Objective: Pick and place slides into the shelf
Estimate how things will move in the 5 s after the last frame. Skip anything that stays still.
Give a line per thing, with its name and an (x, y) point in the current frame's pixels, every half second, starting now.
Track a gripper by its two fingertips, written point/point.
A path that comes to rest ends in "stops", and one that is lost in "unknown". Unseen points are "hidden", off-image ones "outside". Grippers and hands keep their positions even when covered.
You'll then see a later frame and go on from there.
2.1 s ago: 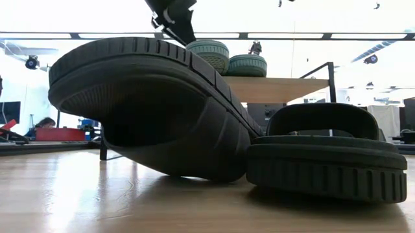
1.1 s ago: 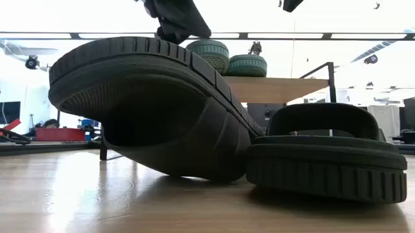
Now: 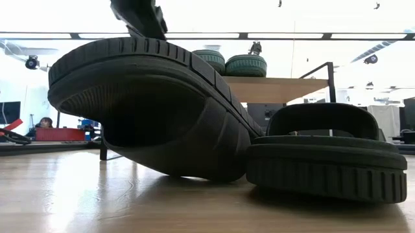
black slide sandal: (158, 107) (158, 107) (158, 107) (152, 113) (107, 111) (99, 112) (96, 112) (86, 115) (67, 146) (67, 146) (58, 148)
robot's left gripper: (164, 36)/(164, 36) (115, 40)/(115, 40) (108, 17)/(108, 17) (134, 47)/(134, 47) (89, 117)/(89, 117) (56, 78)/(56, 78) outside (109, 68)/(109, 68) (94, 26)/(94, 26) (96, 85)/(96, 85) (67, 120)/(67, 120)
robot's right gripper: outside (276, 15)/(282, 21) outside/(309, 25) outside outside outside outside/(378, 4) outside/(388, 4) (381, 0)/(388, 12) stops

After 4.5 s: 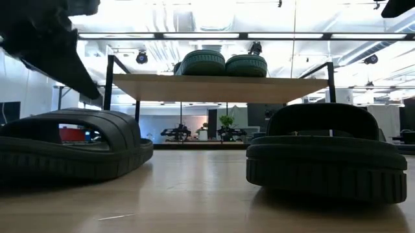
black slide sandal: (67, 146) (58, 148) (101, 155) (102, 156) (103, 157) (106, 157) (114, 158) (115, 160) (109, 158) (88, 150) (75, 154)
black slide sandal: (326, 155) (326, 155) (331, 155) (331, 155) (331, 155) (333, 155) stops
robot's left gripper: (96, 85)/(96, 85) (67, 120)/(67, 120) (77, 48)/(77, 48) (28, 83)/(27, 83) (70, 77)/(64, 57) (80, 70)/(80, 33) (95, 74)/(97, 39) (98, 58)/(98, 57) (52, 47)/(52, 47) (110, 42)/(110, 42) (119, 54)/(119, 54)
robot's right gripper: (381, 1)/(387, 13) (381, 1)/(387, 12) (382, 1)/(387, 12) outside/(391, 12) (398, 4)/(404, 15) (398, 4)/(403, 15) (402, 2)/(407, 14) outside (389, 65)/(387, 70) (381, 77)/(377, 82) (379, 77)/(376, 82)

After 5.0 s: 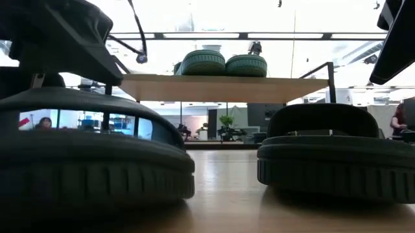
black slide sandal: (75, 154) (75, 154) (75, 154) (75, 154) (75, 154) (75, 154) (75, 154) (75, 154) (79, 155) (81, 122) (88, 126)
robot's left gripper: (119, 54)/(119, 54) (107, 39)/(107, 39) (112, 91)/(112, 91) (111, 99)/(111, 99) (107, 27)/(106, 23) (105, 71)/(101, 26) (93, 68)/(85, 16) (94, 89)/(87, 33) (69, 78)/(63, 52) (100, 44)/(100, 43) (139, 63)/(139, 63)
robot's right gripper: (379, 77)/(376, 82) (380, 80)/(377, 84) (389, 82)/(387, 87) outside/(410, 81) outside/(413, 74) outside/(413, 70) outside/(413, 69) outside/(412, 69) outside/(413, 75) outside/(413, 78) outside

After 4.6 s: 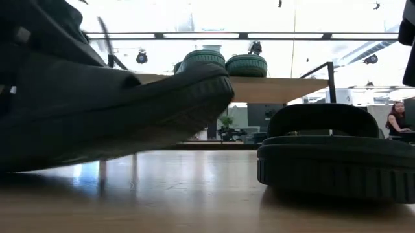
black slide sandal: (81, 115) (89, 128) (97, 141) (102, 146) (105, 146) (108, 146) (109, 146) (109, 146) (115, 147) (130, 149) (145, 150)
robot's left gripper: (111, 52)/(111, 51) (143, 76)/(143, 76) (153, 119)/(160, 107) (134, 127)/(163, 89) (103, 128)/(133, 95) (66, 101)/(89, 82) (44, 124)/(47, 123) (57, 148)/(59, 147) (59, 141)/(61, 139) (95, 155)/(97, 152) (118, 123)/(120, 120)
robot's right gripper: outside/(413, 83) outside outside outside outside/(413, 94) outside/(413, 97) (401, 90)/(400, 98) (398, 90)/(398, 98) (398, 90)/(398, 97) (400, 90)/(399, 98) outside

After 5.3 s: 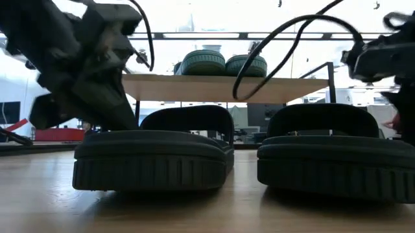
black slide sandal: (154, 151) (154, 151) (157, 150) (159, 151) (159, 151) (159, 151) (159, 151) (178, 149) (188, 145) (186, 142) (186, 142)
black slide sandal: (336, 155) (335, 156) (317, 153) (314, 152) stops
robot's left gripper: (135, 117)/(137, 115) (141, 126)/(143, 124) (142, 128)/(144, 126) (143, 128)/(145, 126) (137, 103)/(139, 101) (91, 2)/outside outside (202, 108)/(204, 103) (200, 152)/(202, 151) (139, 111)/(140, 109) (96, 104)/(98, 100)
robot's right gripper: outside (358, 167)/(364, 167) (322, 155)/(327, 155) (320, 155)/(324, 155) (339, 146)/(343, 145) outside outside outside (413, 84)/outside outside outside

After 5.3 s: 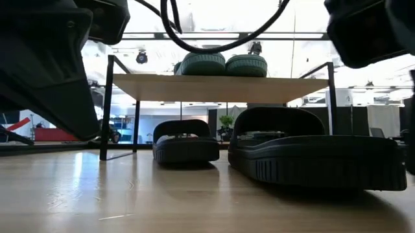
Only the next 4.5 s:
black slide sandal: (186, 142) (186, 142) (186, 142) (186, 142) (185, 143) (177, 145) stops
black slide sandal: (313, 151) (278, 147) (251, 143) stops
robot's left gripper: (92, 103)/(94, 99) (93, 102)/(94, 98) (102, 99)/(104, 96) (179, 97)/(182, 95) (192, 119)/(194, 117) (162, 139)/(164, 139) (165, 138)/(167, 137) (169, 136)/(172, 135) (171, 134)/(173, 133) (166, 138)/(167, 137)
robot's right gripper: outside (305, 172)/(305, 172) (282, 154)/(282, 154) (297, 99)/(297, 99) (326, 107)/(326, 107) (325, 108)/(325, 108) (313, 102)/(313, 102) (276, 110)/(276, 110) (269, 138)/(269, 138) (262, 147)/(262, 147)

